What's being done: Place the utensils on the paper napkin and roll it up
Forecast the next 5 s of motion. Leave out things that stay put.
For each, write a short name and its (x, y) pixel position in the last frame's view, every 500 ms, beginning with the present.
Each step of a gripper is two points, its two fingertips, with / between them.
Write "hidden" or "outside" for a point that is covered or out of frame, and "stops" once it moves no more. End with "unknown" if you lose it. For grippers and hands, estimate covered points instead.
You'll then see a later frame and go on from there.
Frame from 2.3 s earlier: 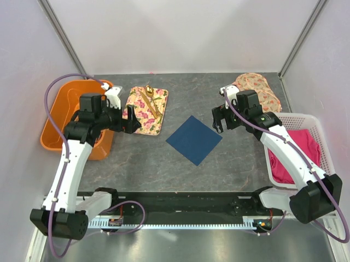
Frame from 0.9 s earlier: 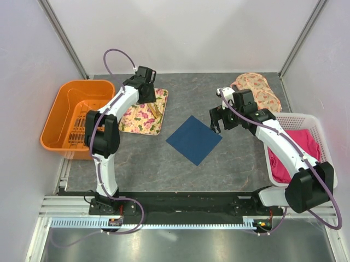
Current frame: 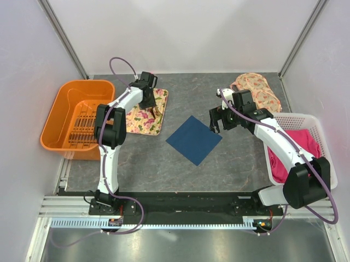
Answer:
gold knife: (149, 104) (148, 103) (159, 108) (175, 118) (184, 123) (191, 128) (192, 129) (194, 130) stops
robot's left gripper: (146, 109)/(152, 107) (148, 108)/(148, 108) (157, 102)/(157, 102) (180, 127)/(180, 127) (188, 131)/(188, 131) (192, 133)/(192, 133) (193, 134)/(193, 134) (195, 135)/(195, 135) (195, 136)/(195, 136) (192, 133)/(199, 132) (174, 127)/(181, 127)
robot's right gripper: (210, 128)/(225, 122) (210, 129)/(224, 123) (210, 129)/(224, 124) (213, 127)/(227, 123) (212, 126)/(227, 123) (213, 126)/(227, 123) (213, 126)/(228, 123) (213, 126)/(227, 123) (212, 126)/(227, 123) (212, 129)/(224, 127) (209, 139)/(211, 140)

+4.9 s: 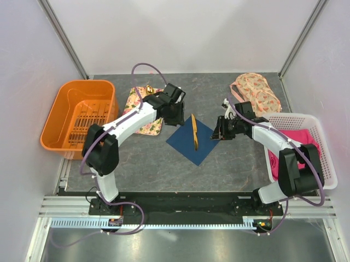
gold spoon: (154, 100) (154, 100) (154, 100) (154, 100) (154, 100) (153, 101) (157, 106) (159, 109) (160, 110) (160, 110) (164, 109)
robot's left gripper: (178, 125)/(184, 125) (157, 113)/(167, 111) (144, 104)/(151, 103) (148, 100)/(153, 99) (150, 103)/(155, 102) (153, 102)/(153, 102) (165, 96)/(165, 96) (156, 109)/(161, 108) (157, 109)/(161, 109) (159, 109)/(159, 109) (165, 97)/(165, 97)
robot's right gripper: (210, 138)/(214, 139) (206, 144)/(207, 144) (202, 151)/(203, 152) (199, 150)/(203, 150) (196, 139)/(203, 138) (198, 140)/(205, 139) (200, 138)/(208, 138) stops

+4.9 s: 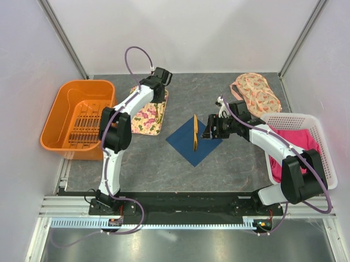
gold spoon: (158, 105) (179, 119) (188, 126) (190, 128) (191, 130) stops
robot's left gripper: (158, 102)/(158, 102) (182, 113)/(182, 113) (190, 128)/(190, 128) (191, 130)/(191, 130) (192, 129)/(192, 129) (191, 130)/(193, 129) (186, 111)/(198, 111) (171, 100)/(184, 113) (195, 159)/(194, 166) (196, 165)/(194, 170) (196, 165)/(196, 166)
robot's right gripper: (201, 137)/(210, 137) (204, 135)/(213, 136) (205, 136)/(215, 137) (206, 136)/(215, 137) (206, 136)/(215, 137) (206, 136)/(215, 137) (207, 134)/(216, 135) (206, 129)/(216, 130) (205, 131)/(217, 132) (205, 133)/(217, 134) (206, 134)/(217, 135)

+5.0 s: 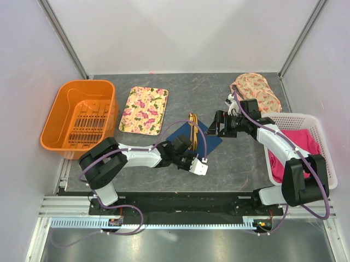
robot's left gripper: (197, 165)/(196, 166) (197, 169)/(197, 169) (199, 159)/(199, 159) (198, 149)/(198, 149) (197, 147)/(197, 147) (197, 145)/(197, 145) (197, 143)/(197, 143) stops
robot's right gripper: (206, 134)/(217, 135) (206, 134)/(217, 135) (206, 134)/(217, 135) (206, 136)/(215, 138) (208, 145)/(210, 146) (206, 147)/(207, 148) (203, 151)/(203, 151) (202, 154)/(202, 154) stops

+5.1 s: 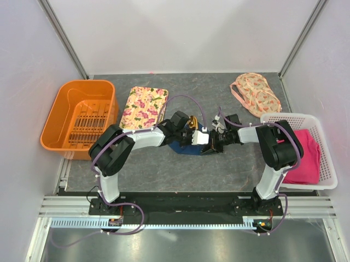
robot's left gripper: (196, 140)/(195, 143) (188, 139)/(190, 143) (191, 149)/(192, 150) (192, 149)/(192, 149) (188, 149)/(188, 149) (189, 146)/(190, 146) (192, 151)/(193, 151) (187, 151)/(188, 151) (185, 152)/(186, 152) (191, 153)/(192, 153) (187, 154)/(188, 154)

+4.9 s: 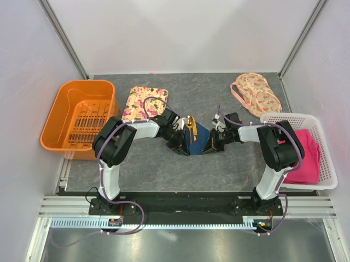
robot's left gripper: (188, 154)/(189, 154) (183, 156)/(184, 156) (189, 149)/(190, 149) (188, 152)/(188, 152) (187, 152)/(187, 152) (187, 152)/(187, 152) (187, 152)/(187, 152) (187, 152)/(187, 152) (187, 152)/(187, 152) (190, 147)/(190, 147) (195, 143)/(195, 143)
robot's right gripper: (202, 152)/(202, 152) (202, 152)/(202, 152) (201, 152)/(201, 152) (202, 152)/(202, 152) (203, 151)/(203, 151) (207, 152)/(207, 152) (207, 149)/(207, 149) (198, 146)/(198, 146) stops

